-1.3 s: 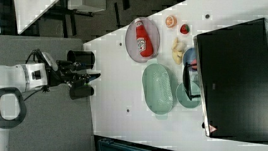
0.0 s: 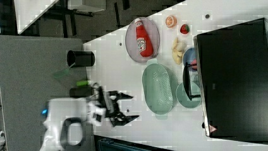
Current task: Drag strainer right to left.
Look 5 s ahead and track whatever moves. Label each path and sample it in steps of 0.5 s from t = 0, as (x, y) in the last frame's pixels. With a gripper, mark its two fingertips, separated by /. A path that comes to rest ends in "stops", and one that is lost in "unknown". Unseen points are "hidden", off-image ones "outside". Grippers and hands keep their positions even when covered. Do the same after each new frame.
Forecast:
green oval strainer: (158, 89) (158, 89) (158, 89) (155, 89) (150, 88) (145, 88) (138, 91) (131, 91) (123, 91) (116, 90) (113, 89)
black two-finger gripper: (133, 97)/(139, 116) (146, 84)/(150, 102) (154, 82)/(157, 98) (154, 82)/(157, 98) (148, 81)/(150, 97) (141, 80)/(143, 96) (136, 84)/(138, 98) (129, 84)/(131, 98) (123, 84)/(124, 98) (116, 84)/(117, 97) (113, 84)/(114, 97)

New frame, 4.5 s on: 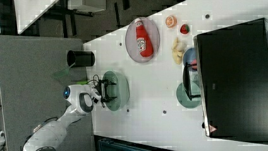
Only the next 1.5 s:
green oval strainer: (116, 91) (113, 89) (111, 91) (110, 92)
black two-finger gripper: (116, 84)/(117, 97) (113, 84)/(114, 97) (107, 88)/(109, 101) (102, 91)/(105, 103)

